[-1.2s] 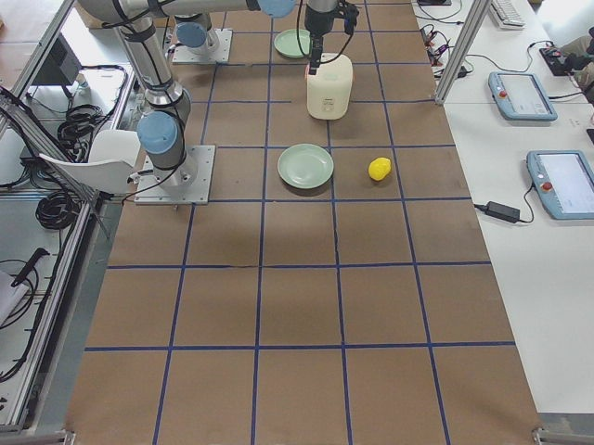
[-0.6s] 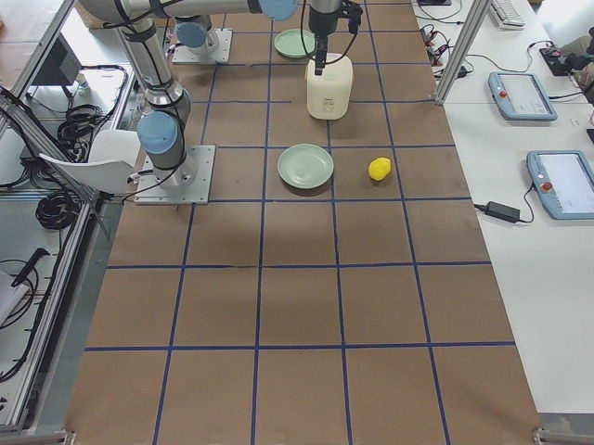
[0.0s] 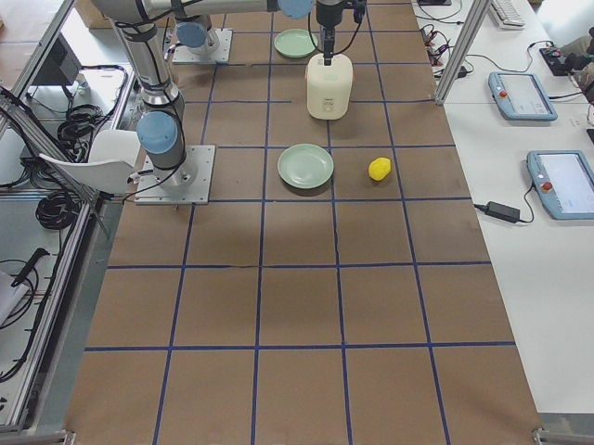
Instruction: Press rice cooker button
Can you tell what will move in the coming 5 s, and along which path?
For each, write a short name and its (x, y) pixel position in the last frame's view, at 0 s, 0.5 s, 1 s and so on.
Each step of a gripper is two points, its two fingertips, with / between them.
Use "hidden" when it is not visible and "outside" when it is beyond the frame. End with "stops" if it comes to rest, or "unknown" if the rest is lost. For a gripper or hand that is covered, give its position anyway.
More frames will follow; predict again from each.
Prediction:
black robot gripper: (327, 66)/(329, 66) (331, 64)/(334, 64) (332, 66)/(335, 66) (331, 69)/(334, 69) (332, 73)/(335, 73) (332, 75)/(335, 75) (333, 76)/(336, 76) (333, 77)/(336, 77) (333, 78)/(336, 78) (335, 75)/(337, 75) (338, 65)/(340, 65)

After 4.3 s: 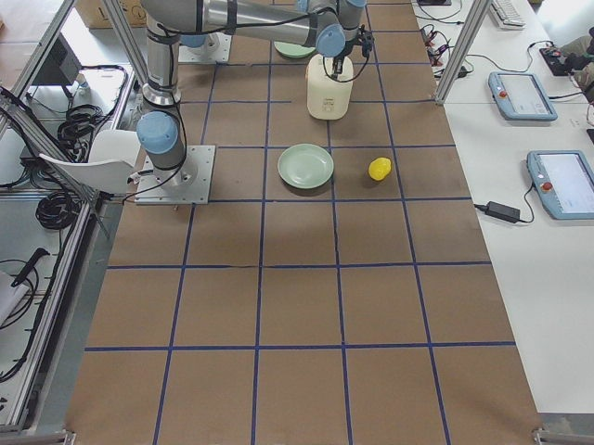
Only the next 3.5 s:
cream rice cooker: (329, 87) (330, 81) (330, 75) stops
black robot gripper: (333, 79)/(336, 79) (336, 69)/(339, 69) (339, 60)/(342, 60) (340, 60)/(343, 60) (327, 71)/(330, 71) (322, 74)/(324, 74) (317, 76)/(320, 76) (314, 78)/(316, 78)

